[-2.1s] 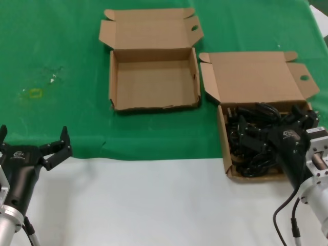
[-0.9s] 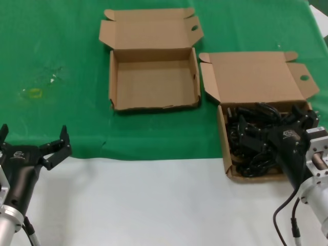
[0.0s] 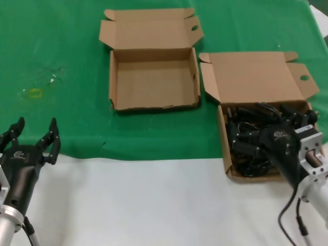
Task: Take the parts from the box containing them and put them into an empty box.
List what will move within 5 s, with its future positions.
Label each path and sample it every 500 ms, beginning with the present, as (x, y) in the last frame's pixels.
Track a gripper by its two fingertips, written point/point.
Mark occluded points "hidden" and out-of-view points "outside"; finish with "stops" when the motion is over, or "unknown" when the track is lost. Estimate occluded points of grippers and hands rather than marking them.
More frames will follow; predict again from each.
black coiled power cord: (260, 135) (260, 135) (260, 135) (260, 135) (260, 135) (260, 135) (260, 135) (261, 135) (264, 132) (262, 125) (249, 110)
robot's left gripper: (18, 124)/(50, 123) (28, 122)/(42, 122) (33, 122)/(37, 121) stops
robot's right gripper: (234, 124)/(281, 107) (238, 135)/(276, 100) (255, 146)/(270, 95) (274, 161)/(260, 108) (270, 157)/(249, 110) (266, 158)/(246, 115) (262, 156)/(244, 119) (254, 152)/(244, 131) (252, 145)/(248, 135) (249, 136)/(247, 131) (233, 122)/(231, 117)

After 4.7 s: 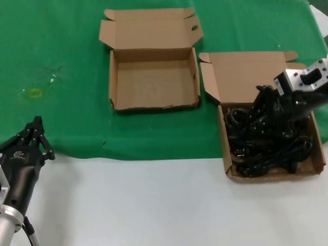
black coiled power cord: (258, 121) (243, 102) (217, 88) (191, 73) (173, 61) (162, 58) (156, 60) (152, 61) (151, 62) (152, 62) (153, 87)
robot's right gripper: (245, 132)/(242, 127) (222, 114)/(220, 108) (185, 96)/(184, 91) (164, 84)/(162, 78) (153, 72)/(151, 66) (139, 69)/(138, 63) (133, 71)/(132, 66) (130, 74)/(129, 69) (130, 76)/(130, 70) (131, 73)/(130, 67) (131, 77)/(129, 61)

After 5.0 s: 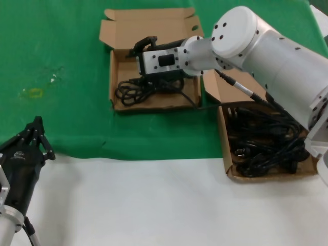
robot's left gripper: (33, 122)/(37, 121) (33, 122)/(37, 121) (31, 122)/(40, 122) (23, 123)/(46, 122) (11, 127)/(56, 126) (4, 130)/(61, 128) stops
robot's right gripper: (131, 77)/(129, 61) (134, 83)/(129, 54) (138, 90)/(130, 46) (135, 97)/(128, 48) (113, 118)/(121, 70) (113, 123)/(136, 81) (141, 120)/(177, 88) (191, 118)/(235, 98) (242, 119)/(292, 108) stops

